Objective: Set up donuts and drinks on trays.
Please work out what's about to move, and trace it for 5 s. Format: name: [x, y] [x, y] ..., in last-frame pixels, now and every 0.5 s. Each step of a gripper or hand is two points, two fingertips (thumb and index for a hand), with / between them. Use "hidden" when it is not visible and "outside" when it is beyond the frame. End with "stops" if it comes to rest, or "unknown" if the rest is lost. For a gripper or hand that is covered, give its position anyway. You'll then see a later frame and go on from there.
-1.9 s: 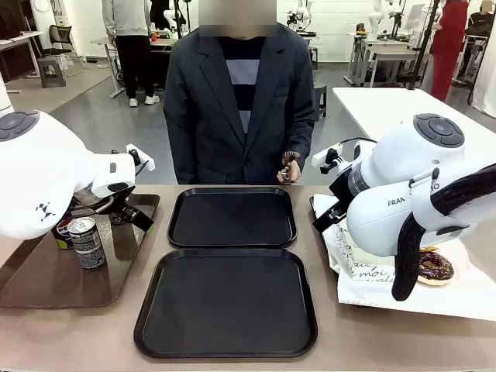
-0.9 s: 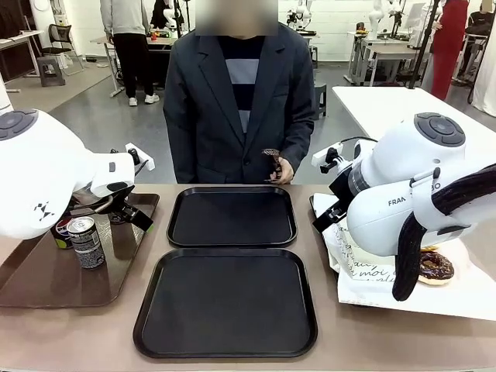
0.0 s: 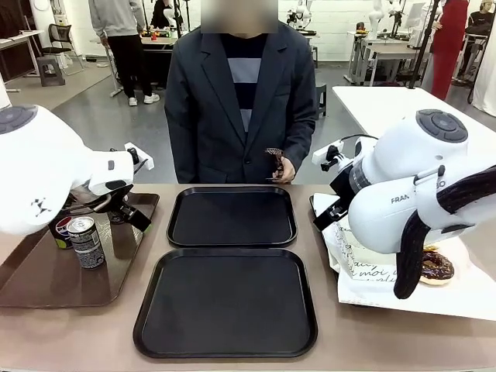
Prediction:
purple-glazed donut: hidden [401, 212] [401, 212] [401, 212] [401, 212] [401, 212] [401, 212] [401, 212] [401, 210] [401, 196] [382, 164]
metal tongs: [276, 164] [280, 161] [281, 160] [278, 159] [278, 159] [287, 159] [312, 158] [407, 164] [422, 187] [415, 181] [376, 164]
hand on the left: outside outside outside outside outside outside outside outside outside [264, 164]/[260, 170] [324, 195]/[320, 203]
hand on the right: [281, 159]/[279, 179] [284, 158]/[281, 177] [287, 159]/[283, 177] [284, 157]/[281, 177] [284, 157]/[281, 177] [294, 157]/[292, 176] [320, 157]/[322, 172] [406, 152]/[423, 164] [419, 173]/[440, 182] [412, 171]/[430, 178] [372, 161]/[382, 170]
robot's left gripper: [146, 229]/[122, 212] [99, 242]/[77, 216] [88, 248]/[66, 221] [51, 201]/[43, 208] outside outside outside outside outside outside outside
robot's right gripper: [344, 210]/[317, 227] [393, 216]/[361, 237] [420, 230]/[387, 254] [480, 239]/[465, 227] outside outside outside outside stops

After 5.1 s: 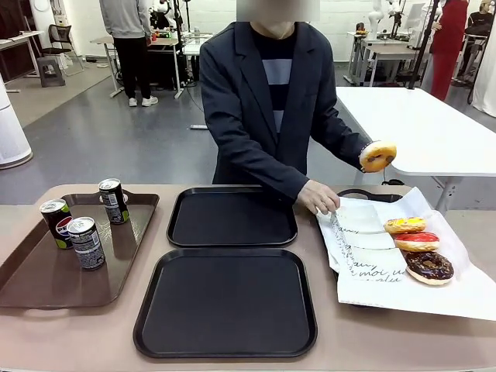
purple-glazed donut: [377, 157] [325, 143] [239, 166] [239, 177] [263, 262] [281, 312] stops
white paper holder with lettering: [356, 215] [273, 177] [238, 184] [239, 188] [264, 275] [280, 319] stops
black Pepsi can: [86, 243] [86, 243] [86, 243] [86, 243] [86, 243] [86, 243] [86, 243] [85, 243] [78, 240] [59, 222] [65, 220]
metal tongs: [367, 160] [335, 150] [273, 160] [281, 152] [295, 146] [300, 142] [286, 145] [267, 145] [266, 144] [289, 148] [365, 165]
hand on the left: [339, 202]/[335, 212] [257, 162]/[258, 178] [222, 167]/[222, 181] [221, 172]/[224, 184] [239, 254]/[241, 276] [248, 267]/[245, 290] [216, 158]/[212, 166] outside outside outside outside
hand on the right: [362, 158]/[370, 168] [341, 150]/[345, 165] [288, 156]/[291, 165] [290, 152]/[293, 168] [291, 155]/[290, 168] [293, 152]/[293, 164] [283, 155]/[280, 171] [271, 150]/[263, 169] [271, 149]/[263, 169] [294, 152]/[292, 171] [362, 161]/[376, 175]
robot's left gripper: outside [49, 183]/[12, 190] [79, 225]/[37, 217] [78, 223]/[36, 215] [86, 221]/[45, 215] [96, 232]/[54, 232] [104, 234]/[64, 234] [92, 235]/[83, 236] [87, 237]/[80, 237] [73, 209]/[44, 207] [74, 212]/[44, 211]

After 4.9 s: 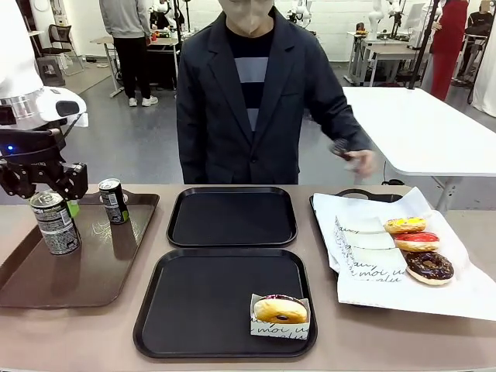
yellow-glazed donut: [405, 226] [405, 226] [405, 220] [406, 188] [366, 166] [362, 156] [343, 147] [288, 144] [236, 161] [241, 171] [272, 212]
white paper holder with lettering: [360, 230] [360, 230] [360, 230] [360, 230] [360, 230] [360, 230] [296, 192] [232, 180] [235, 175] [240, 181] [270, 219]
black Pepsi can: [55, 222] [109, 216] [173, 242] [188, 271] [188, 279] stops
metal tongs: [346, 157] [419, 191] [417, 196] [407, 179] [359, 167] [354, 161] [341, 155] [304, 151] [269, 156] [304, 137] [322, 139]
hand on the left: outside outside outside outside [272, 182]/[270, 191] [342, 213]/[340, 228] [282, 178]/[279, 192] [217, 164]/[217, 177] [218, 159]/[220, 172] [224, 168]/[226, 178] [253, 206]/[257, 219]
hand on the right: [346, 155]/[357, 171] [410, 182]/[434, 187] [409, 188]/[429, 193] [398, 172]/[415, 174] [349, 160]/[357, 173] [343, 157]/[351, 170] [335, 159]/[339, 169] [312, 149]/[314, 164] [282, 153]/[286, 160] [303, 152]/[299, 164] [314, 142]/[319, 158]
robot's left gripper: [72, 212]/[42, 210] [123, 201]/[95, 200] [193, 230]/[168, 226] [205, 265]/[182, 258] [208, 273]/[175, 260] [208, 266]/[174, 253] [198, 233]/[159, 219] [195, 234]/[155, 219] [142, 201]/[100, 195] [65, 184]/[16, 183] [59, 185]/[8, 186]

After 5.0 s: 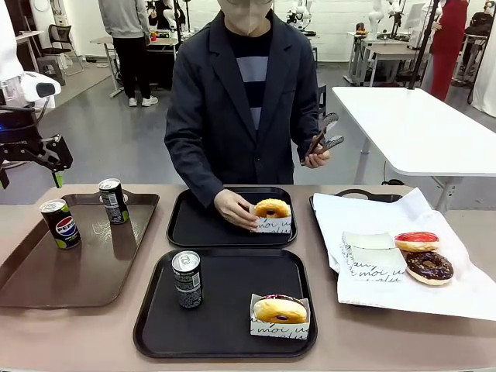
red-glazed donut: [417, 242] [417, 242] [417, 242] [417, 242] [417, 242] [417, 242] [415, 227] [413, 213] [406, 196] [379, 166] [352, 137]
white paper holder with lettering: [369, 247] [369, 247] [369, 247] [369, 247] [369, 247] [369, 247] [369, 248] [368, 248] [363, 242] [339, 207] [315, 173]
metal tongs: [322, 139] [310, 140] [299, 141] [290, 141] [327, 153] [421, 184] [418, 185] [416, 187] [409, 184] [384, 165] [360, 145]
hand on the left: [253, 206]/[257, 219] outside outside outside outside outside outside outside [293, 162]/[287, 171] [299, 160]/[294, 173] [305, 158]/[301, 175]
hand on the right: [314, 142]/[319, 158] [303, 143]/[308, 159] [292, 144]/[297, 161] [283, 145]/[289, 162] [321, 147]/[332, 164] [406, 174]/[429, 180] [406, 176]/[427, 181] [406, 178]/[424, 182] [401, 177]/[417, 181] [382, 161]/[390, 170] [363, 145]/[363, 159]
robot's left gripper: [59, 185]/[8, 186] [60, 184]/[9, 185] [57, 190]/[10, 193] [64, 202]/[23, 203] [66, 202]/[25, 204] [70, 201]/[32, 201] [74, 209]/[39, 208] [76, 217]/[42, 216] [74, 224]/[48, 223] [70, 223]/[54, 222] [70, 216]/[48, 215]

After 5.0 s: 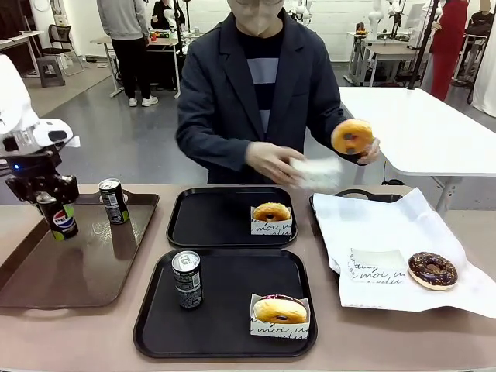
red-glazed donut: [352, 137] [287, 139] [244, 144] [234, 153] [254, 203] [272, 246] [277, 258] stops
white paper holder with lettering: [315, 173] [262, 168] [231, 165] [234, 166] [256, 216] [272, 257] [276, 267] stops
black Pepsi can: [57, 215] [37, 196] [39, 185] [72, 188] [126, 196] [88, 215] [39, 226] [27, 229] [46, 224] [89, 216] [102, 216]
metal tongs: [360, 145] [308, 142] [275, 139] [270, 136] [304, 130] [324, 128] [316, 131] [299, 137] [294, 136] [305, 139] [326, 143]
hand on the left: [305, 158]/[301, 175] [247, 153]/[248, 167] [214, 151]/[217, 162] [216, 153]/[218, 163] [235, 200]/[237, 215] [251, 238]/[252, 259] outside outside outside [206, 160]/[205, 169] [267, 176]/[262, 185]
hand on the right: [363, 145]/[363, 159] [320, 141]/[323, 152] [292, 138]/[295, 147] [286, 135]/[288, 145] [304, 132]/[309, 145] [316, 129]/[324, 144] [308, 134]/[315, 150] [292, 143]/[295, 159] [287, 144]/[290, 159] [299, 143]/[301, 161] [318, 143]/[321, 160]
robot's left gripper: [70, 216]/[48, 215] [46, 185]/[19, 183] [43, 185]/[15, 183] [70, 185]/[45, 184] [149, 194]/[128, 192] [131, 209]/[112, 205] [23, 230]/[6, 219] [36, 227]/[18, 217] [39, 229]/[22, 218] [101, 218]/[86, 207] [112, 218]/[95, 208]

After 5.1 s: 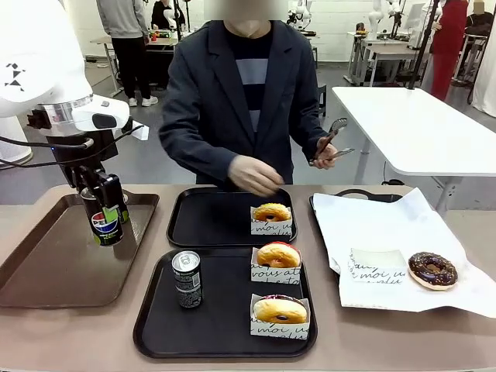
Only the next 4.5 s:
chocolate sprinkle donut: [432, 270] [432, 270] [432, 270] [432, 270] [433, 272] [378, 198] [270, 138] [243, 143] [254, 167] [270, 192]
white paper holder with lettering: [377, 267] [377, 267] [336, 193] [215, 165] [219, 153] [226, 153] [238, 150] [244, 154] [255, 174] [269, 198]
black Pepsi can: [102, 216] [122, 209] [156, 205] [95, 225] [57, 235] [69, 231] [94, 223] [123, 210] [146, 201] [167, 194]
metal tongs: [330, 143] [339, 141] [364, 161] [408, 212] [425, 239] [380, 184] [295, 133] [283, 121] [307, 114] [335, 105]
hand on the left: [282, 181]/[277, 189] [367, 262]/[363, 278] [319, 197]/[319, 210] [202, 154]/[201, 168] [205, 144]/[206, 157] [212, 143]/[215, 157] [222, 139]/[229, 152] [226, 144]/[232, 154] [230, 156]/[233, 164] [235, 170]/[234, 175]
hand on the right: [322, 143]/[325, 160] [328, 139]/[334, 156] [348, 147]/[360, 168] [390, 182]/[405, 191] [402, 210]/[420, 215] [369, 168]/[385, 178] [310, 127]/[313, 138] [301, 122]/[301, 133] [311, 120]/[315, 130] [322, 115]/[332, 126]
robot's left gripper: [111, 219]/[95, 208] [131, 213]/[114, 203] [164, 208]/[150, 199] [112, 226]/[99, 214] [63, 240]/[53, 225] [75, 238]/[65, 223] [99, 228]/[88, 215] [131, 214]/[118, 204] [157, 201]/[142, 194] [176, 196]/[160, 189]

